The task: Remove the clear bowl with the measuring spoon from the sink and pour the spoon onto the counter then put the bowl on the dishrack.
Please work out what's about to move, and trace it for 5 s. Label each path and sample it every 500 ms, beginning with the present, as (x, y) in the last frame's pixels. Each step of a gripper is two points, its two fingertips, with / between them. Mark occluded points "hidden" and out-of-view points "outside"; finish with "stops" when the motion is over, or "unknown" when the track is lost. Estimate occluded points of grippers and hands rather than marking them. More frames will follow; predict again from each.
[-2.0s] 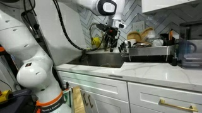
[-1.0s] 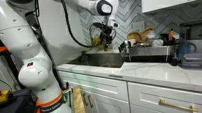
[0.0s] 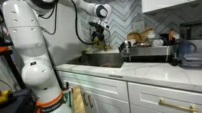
gripper: (98, 45)/(93, 42) (101, 50)/(94, 48) (103, 54)/(95, 53) (103, 55)/(96, 53) (103, 62)/(96, 60) (103, 62)/(97, 60) (104, 62)/(97, 60) (103, 67)/(97, 65) (103, 70)/(98, 67) (104, 70)/(98, 67) (105, 71)/(100, 68)

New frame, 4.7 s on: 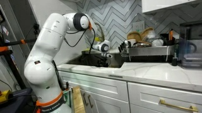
clear plastic bowl: hidden hidden hidden hidden hidden (105, 64) (104, 61) (106, 59) (108, 50) (110, 45) (112, 40)
green measuring spoon: hidden hidden hidden hidden hidden (105, 63) (106, 64) (106, 61) (109, 53) (111, 47) (114, 43)
gripper: (104, 71)/(99, 68) (106, 71)/(101, 68) (107, 72)/(104, 70) (106, 71)/(106, 71) (107, 69)/(106, 69) (105, 60)/(104, 60) (104, 57)/(104, 57) (105, 56)/(104, 56) (108, 45)/(107, 45) (108, 40)/(108, 40) (109, 38)/(108, 38)

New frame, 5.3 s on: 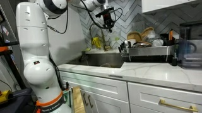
clear plastic bowl: (115, 35) (121, 30) (125, 29) (128, 31) (131, 34) (128, 37) (125, 41) (125, 46) (124, 50) (123, 52) (122, 52)
green measuring spoon: (116, 39) (123, 34) (127, 33) (129, 35) (131, 39) (127, 43) (125, 47) (124, 51) (123, 55) (121, 56) (120, 56)
gripper: (112, 32)/(111, 32) (117, 27)/(117, 27) (118, 26)/(118, 26) (125, 25)/(124, 26) (124, 29)/(123, 29) (121, 32)/(120, 32) (120, 36)/(119, 35) (121, 39)/(120, 39) (121, 41)/(121, 41) (120, 43)/(120, 43) (120, 44)/(119, 43)

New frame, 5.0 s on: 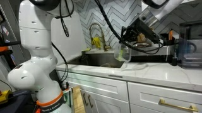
clear plastic bowl: (122, 52) (123, 53) (125, 52) (126, 52) (126, 52) (131, 49) (144, 48) (160, 50) (157, 56) (153, 62) (150, 66)
green measuring spoon: (120, 56) (121, 57) (126, 58) hidden hidden hidden hidden hidden hidden hidden hidden
gripper: (120, 44)/(119, 43) (120, 45)/(120, 45) (123, 45)/(122, 45) (124, 47)/(123, 47) (124, 46)/(123, 46) (126, 41)/(125, 41) (138, 42)/(137, 42) (152, 44)/(151, 44) (153, 51)/(151, 51) (146, 59)/(145, 59) (140, 60)/(139, 60)

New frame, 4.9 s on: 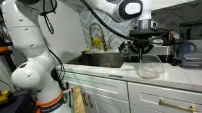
clear plastic bowl: (151, 66) (148, 66) (146, 67) (144, 68) (144, 68) (144, 67) (141, 61) (135, 51) (120, 33) (114, 31) (115, 36)
gripper: (141, 60)/(140, 60) (139, 60)/(138, 60) (142, 57)/(133, 57) (150, 50)/(136, 51) (157, 57)/(142, 58) (157, 63)/(148, 63) (154, 62)/(152, 62) (143, 46)/(142, 46) (127, 27)/(126, 27) (118, 26)/(117, 26) (116, 31)/(115, 31)

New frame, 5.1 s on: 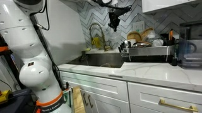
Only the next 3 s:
clear plastic bowl: (115, 37) (120, 35) (129, 35) (131, 37) (133, 38) stops
gripper: (116, 31)/(115, 32) (120, 30)/(119, 30) (127, 29)/(127, 29) (131, 29)/(129, 31) (134, 24)/(129, 30) (144, 17)/(135, 26) (136, 22)/(125, 28)

